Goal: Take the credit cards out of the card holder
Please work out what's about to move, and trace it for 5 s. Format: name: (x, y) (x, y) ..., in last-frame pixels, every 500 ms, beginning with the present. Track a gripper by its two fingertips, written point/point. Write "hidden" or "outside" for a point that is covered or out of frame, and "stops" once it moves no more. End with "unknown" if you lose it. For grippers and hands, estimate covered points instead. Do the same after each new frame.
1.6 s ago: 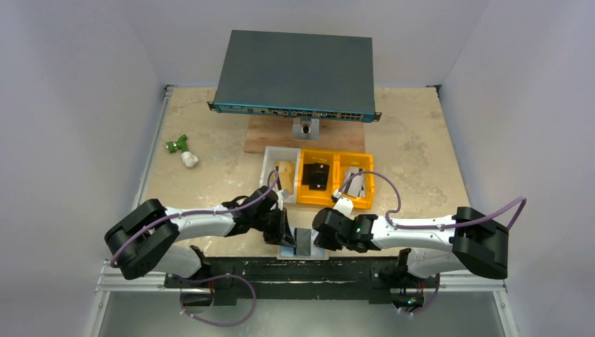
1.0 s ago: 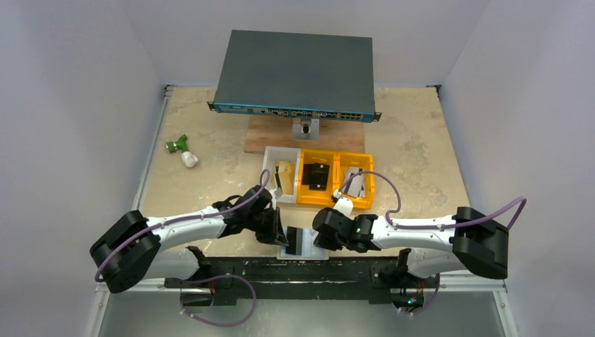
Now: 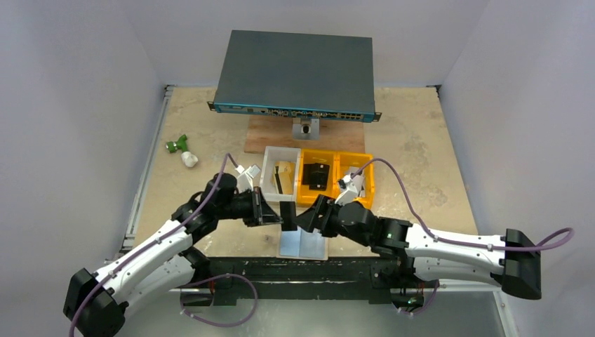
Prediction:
black credit card: (288, 216) (292, 213) (293, 210) (299, 203) (313, 186) (312, 174) stops
robot's left gripper: (282, 221)/(282, 221) (286, 216)/(286, 216) (286, 215)/(286, 215) (278, 221)/(285, 216) (267, 225)/(278, 221) (264, 226)/(275, 223) (263, 227)/(274, 224) (263, 228)/(274, 225) (275, 240)/(290, 242) (303, 240)/(314, 246) (309, 243)/(319, 249)
robot's right gripper: (294, 219)/(308, 222) (293, 211)/(303, 214) (293, 214)/(295, 214) (298, 213)/(298, 213) (317, 184)/(317, 184) (308, 174)/(308, 174) (307, 173)/(312, 175) (304, 168)/(317, 173) (310, 178)/(324, 183) (333, 202)/(347, 207) (339, 210)/(352, 216)

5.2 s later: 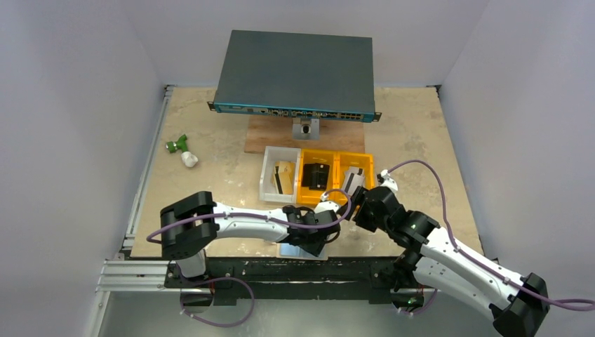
robot's left gripper: (309, 244)/(318, 249) (312, 245)/(312, 245) (305, 243)/(305, 243) (302, 243)/(302, 243) (297, 241)/(300, 242) (272, 233)/(278, 235) (273, 239)/(278, 240) (290, 246)/(294, 247) (303, 246)/(306, 247) stops
robot's right gripper: (339, 210)/(352, 217) (339, 211)/(351, 217) (328, 220)/(333, 221) (315, 227)/(317, 227) (304, 236)/(306, 236) (289, 238)/(291, 239) (286, 238)/(288, 239) (307, 233)/(310, 234) (318, 239)/(321, 241) stops

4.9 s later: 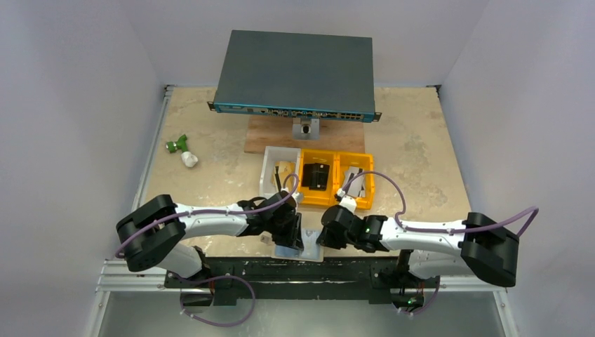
silver-white credit card: (311, 245) (309, 244) (307, 243) (304, 243) (302, 243) (301, 243) (299, 242) (299, 242) (298, 242) (297, 242) (289, 241)
robot's left gripper: (300, 247)/(303, 248) (301, 248)/(304, 248) (299, 248)/(302, 247) (298, 247)/(300, 247) (297, 248)/(298, 248) (295, 246)/(295, 246) (292, 246)/(292, 246) (289, 246)/(291, 246) (292, 246)/(293, 246) (291, 245)/(291, 245) (283, 245)/(283, 245)

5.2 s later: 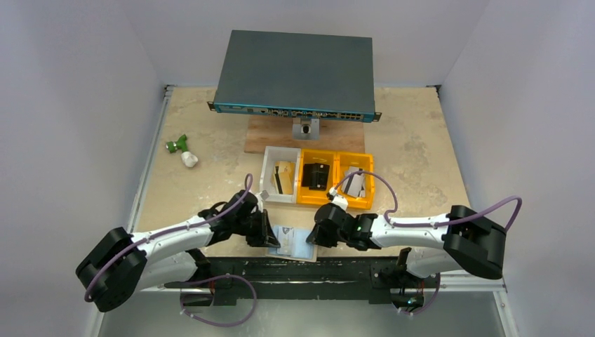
silver-white credit card: (285, 240) (281, 236) (285, 220) (289, 210) (295, 208) (322, 195) hidden hidden hidden (353, 183) (353, 183)
robot's left gripper: (279, 245)/(279, 245) (276, 239)/(276, 239) (279, 218)/(279, 218) (282, 215)/(282, 215) (280, 221)/(283, 217) (270, 221)/(280, 215) (267, 224)/(278, 219) (265, 226)/(277, 221) (265, 226)/(277, 221) (267, 233)/(281, 231) (288, 242)/(302, 246)
robot's right gripper: (308, 240)/(308, 240) (299, 230)/(310, 232) (290, 214)/(302, 218) (291, 209)/(294, 211) (293, 210)/(293, 210) (322, 192)/(322, 192) (358, 187)/(358, 187) (359, 178)/(359, 178) (350, 176)/(364, 178) (337, 167)/(359, 172) (337, 180)/(358, 186)

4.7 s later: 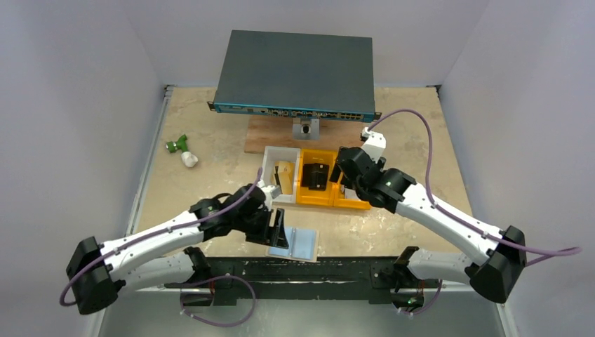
robot's left gripper: (272, 243)/(287, 245) (298, 243)/(309, 248) (299, 247)/(308, 252) (302, 247)/(304, 247) (297, 241)/(297, 241) (296, 245)/(296, 245) (297, 245)/(297, 245) (289, 243)/(294, 243) (275, 241)/(279, 242) (273, 242)/(277, 243) (283, 243)/(285, 243)
robot's right gripper: (336, 170)/(358, 175) (340, 184)/(360, 190) (340, 188)/(360, 194) (339, 192)/(359, 198) (322, 217)/(335, 222) (300, 230)/(309, 232) (293, 226)/(300, 228) (289, 228)/(296, 230) (273, 234)/(282, 236) (272, 234)/(281, 236) (292, 229)/(302, 232)

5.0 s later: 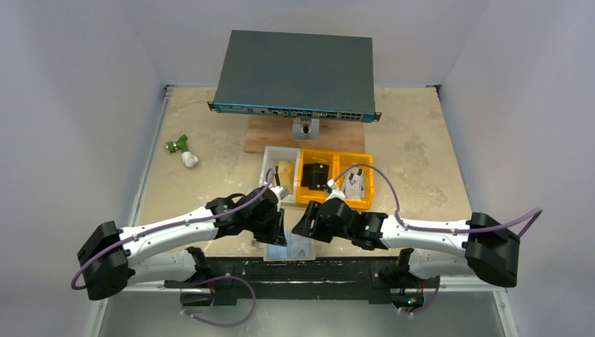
robot's left gripper: (284, 243)/(286, 244) (294, 244)/(294, 244) (294, 245)/(294, 245) (292, 245)/(292, 245) (291, 244)/(291, 244) (291, 244)/(291, 244) (285, 240)/(285, 240) (283, 243)/(283, 243) (279, 239)/(279, 239) (271, 243)/(271, 243) (278, 241)/(278, 241)
robot's right gripper: (293, 230)/(304, 233) (308, 239)/(314, 241) (309, 242)/(312, 243) (307, 244)/(312, 245) (303, 243)/(308, 245) (304, 243)/(304, 243) (307, 239)/(307, 239) (302, 234)/(303, 234) (284, 231)/(292, 232) (287, 235)/(296, 236) (297, 238)/(301, 239)

